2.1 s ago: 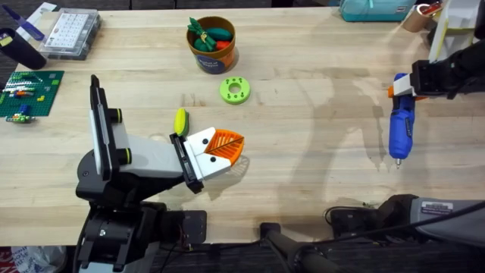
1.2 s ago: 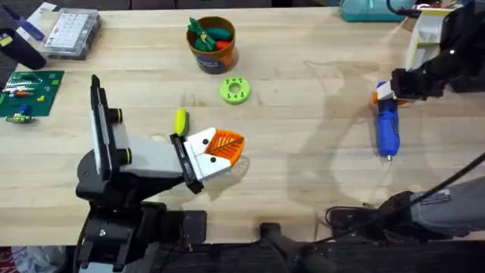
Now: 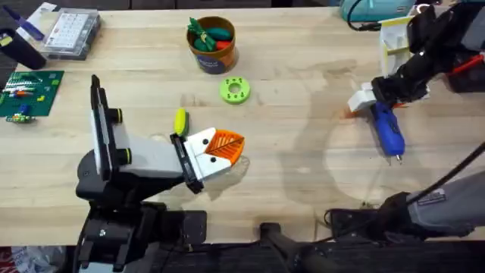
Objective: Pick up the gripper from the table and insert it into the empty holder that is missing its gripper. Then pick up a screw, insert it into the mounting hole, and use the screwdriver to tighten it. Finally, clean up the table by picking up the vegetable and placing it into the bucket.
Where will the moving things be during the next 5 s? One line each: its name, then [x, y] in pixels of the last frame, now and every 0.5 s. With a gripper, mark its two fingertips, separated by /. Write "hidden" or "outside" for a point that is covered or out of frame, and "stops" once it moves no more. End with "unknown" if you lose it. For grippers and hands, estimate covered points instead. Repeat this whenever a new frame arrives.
blue electric screwdriver: [385, 123] [386, 123] [385, 123] [386, 123] [388, 123] [394, 115] [413, 79] [429, 45] [426, 15] [394, 5] [338, 2]
robot's right gripper: [355, 112]/[387, 107] [359, 109]/[393, 106] [366, 108]/[397, 104] [361, 114]/[390, 108] [377, 110]/[377, 110] [380, 103]/[380, 103] [402, 64]/[402, 64] [422, 18]/[422, 18] outside outside outside

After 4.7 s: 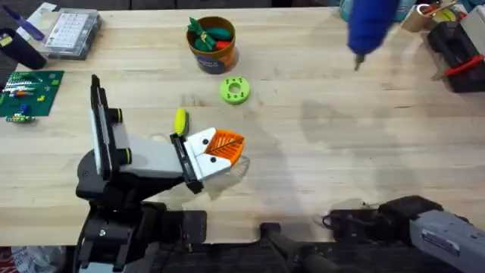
blue electric screwdriver: [377, 4] [313, 2] [278, 4] [238, 15] [210, 31] [190, 46] [173, 58] [167, 65] [164, 71] [162, 76] [161, 79]
robot's right gripper: outside outside outside outside outside [155, 23]/[155, 23] [140, 46]/[140, 46] [141, 55]/[141, 55] [141, 71]/[141, 71] [142, 73]/[142, 73] [141, 79]/[141, 79]

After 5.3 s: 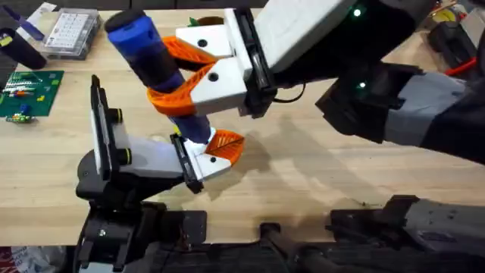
blue electric screwdriver: [161, 80] [161, 80] [164, 79] [162, 72] [164, 74] [164, 77] [162, 77] [162, 73] [182, 49] [199, 30] hidden
robot's right gripper: [140, 80]/[140, 80] [141, 81]/[141, 81] [145, 79]/[145, 79] [141, 70]/[141, 70] [145, 76]/[145, 76] [143, 75]/[143, 75] [143, 74]/[143, 74] [125, 57]/[125, 57] outside [193, 29]/[193, 29] [250, 33]/[250, 33]

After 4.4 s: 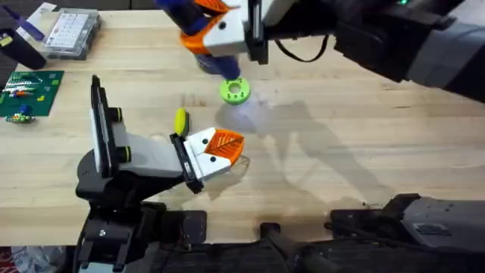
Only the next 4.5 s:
blue electric screwdriver: [199, 30] hidden hidden hidden hidden hidden hidden hidden hidden [289, 55]
robot's right gripper: [180, 24]/[180, 24] [242, 26]/[242, 26] [268, 58]/[268, 58] [276, 63]/[276, 56] [278, 70]/[275, 38] stops

